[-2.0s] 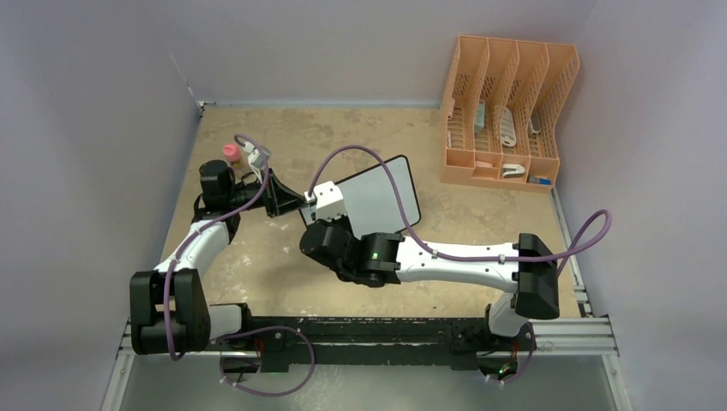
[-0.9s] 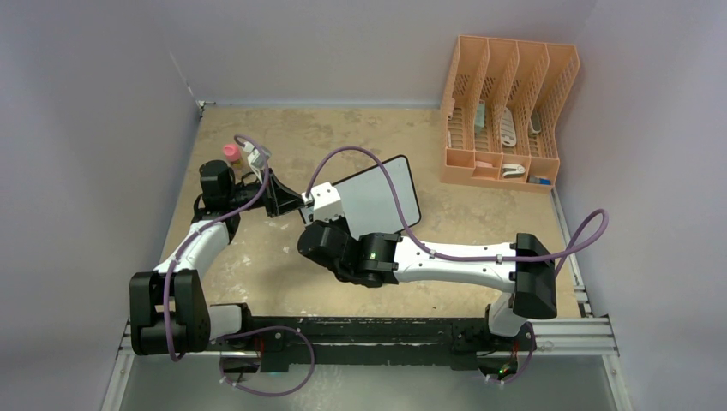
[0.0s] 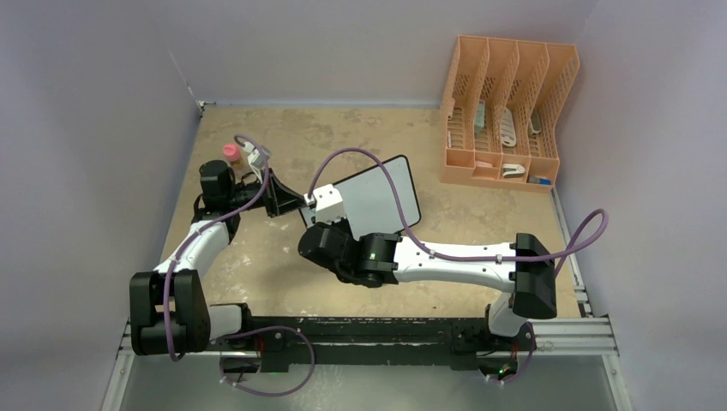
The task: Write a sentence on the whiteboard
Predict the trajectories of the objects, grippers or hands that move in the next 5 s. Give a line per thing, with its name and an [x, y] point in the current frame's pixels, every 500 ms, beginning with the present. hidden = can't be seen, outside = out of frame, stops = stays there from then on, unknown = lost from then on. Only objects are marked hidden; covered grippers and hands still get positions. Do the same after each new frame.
green whiteboard marker: [312, 218] [315, 221] [321, 220] [331, 213] stops

